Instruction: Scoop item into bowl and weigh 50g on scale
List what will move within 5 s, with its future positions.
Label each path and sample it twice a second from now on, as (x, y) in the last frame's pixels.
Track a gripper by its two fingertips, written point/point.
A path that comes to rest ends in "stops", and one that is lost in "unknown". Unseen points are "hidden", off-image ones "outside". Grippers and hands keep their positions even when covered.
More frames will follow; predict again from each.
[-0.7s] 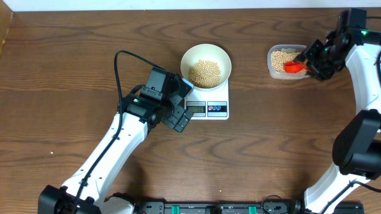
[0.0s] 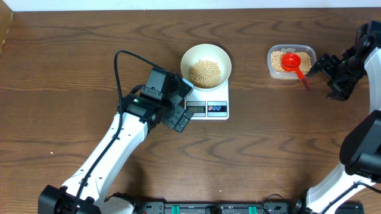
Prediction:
robot's right gripper: (308, 76)/(328, 95) (322, 65)/(346, 84) (339, 67)/(372, 88) (344, 77)/(378, 98) (327, 90)/(369, 101) (314, 107)/(350, 114) (307, 111)/(340, 118) (298, 116)/(330, 122) (293, 119)/(329, 119) stops

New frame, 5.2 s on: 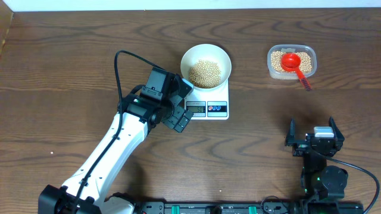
robot's left gripper: (165, 99)/(188, 117) (164, 104)/(186, 122) (152, 98)/(177, 117) (116, 93)/(151, 105) (103, 112)/(138, 115) (97, 120)/(131, 120) (100, 118)/(133, 117) (103, 121)/(135, 120) stops

